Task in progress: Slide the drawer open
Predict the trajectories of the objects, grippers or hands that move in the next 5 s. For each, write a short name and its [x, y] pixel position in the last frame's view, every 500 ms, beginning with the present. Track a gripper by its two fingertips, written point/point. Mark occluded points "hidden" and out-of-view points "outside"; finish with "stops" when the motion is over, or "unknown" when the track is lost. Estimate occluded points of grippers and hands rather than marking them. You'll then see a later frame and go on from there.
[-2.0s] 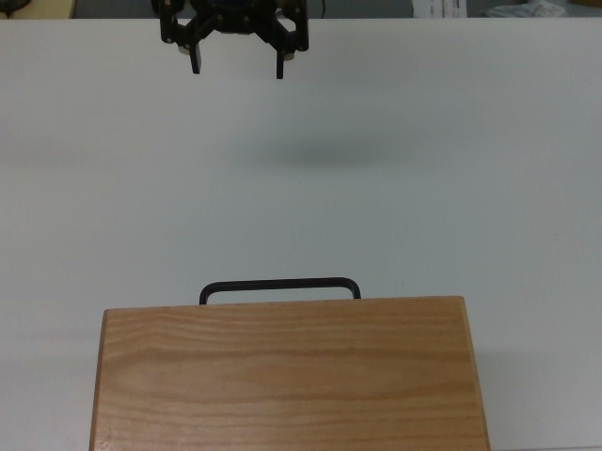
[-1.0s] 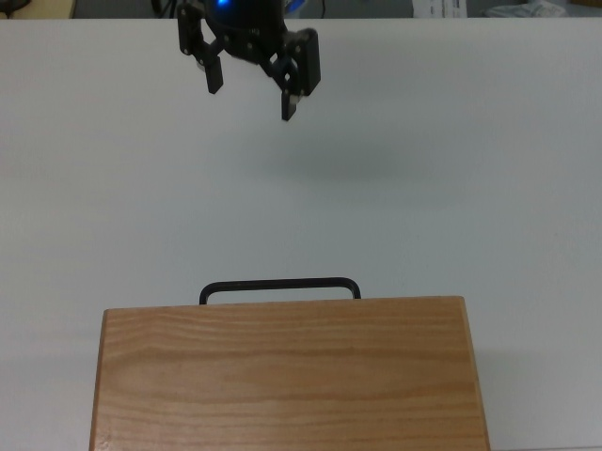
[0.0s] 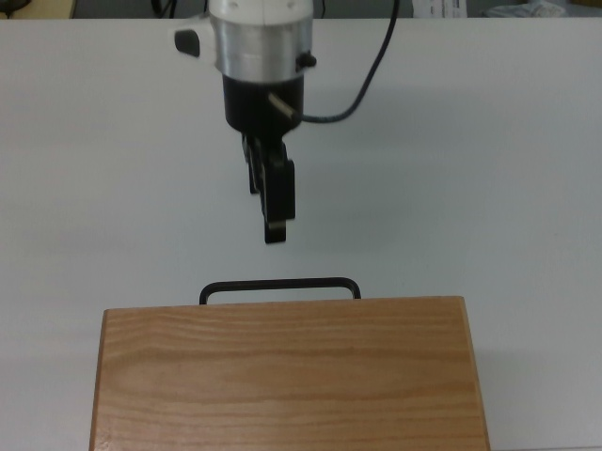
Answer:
wooden drawer with black handle: [289, 415] [289, 415] [289, 415] [289, 410] [295, 359] [296, 301] [294, 241] [293, 209] [292, 204] stops
wooden cabinet: [289, 399] [289, 399] [289, 399] [289, 399] [295, 397] [297, 397] [297, 396] [296, 390] stops
gripper: [254, 192]/[268, 238] [257, 260]/[271, 301] [256, 293]/[263, 311] [257, 302]/[259, 306] [269, 248]/[271, 252] [271, 185]/[272, 189] [269, 135]/[271, 139] [269, 101]/[271, 104] [270, 61]/[280, 76] [268, 31]/[300, 64] outside/[321, 13]

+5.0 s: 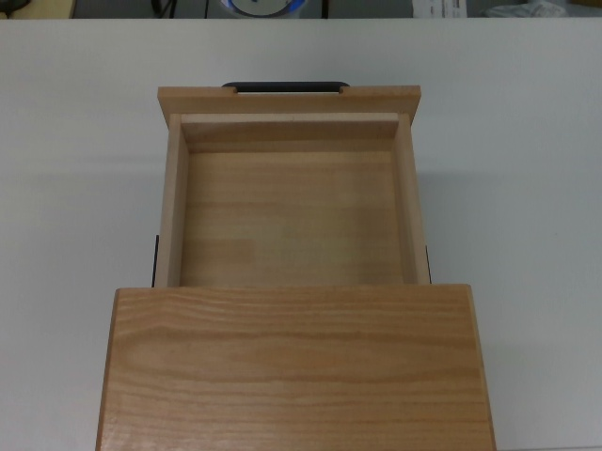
gripper: outside/[321, 13] outside outside outside outside outside stops

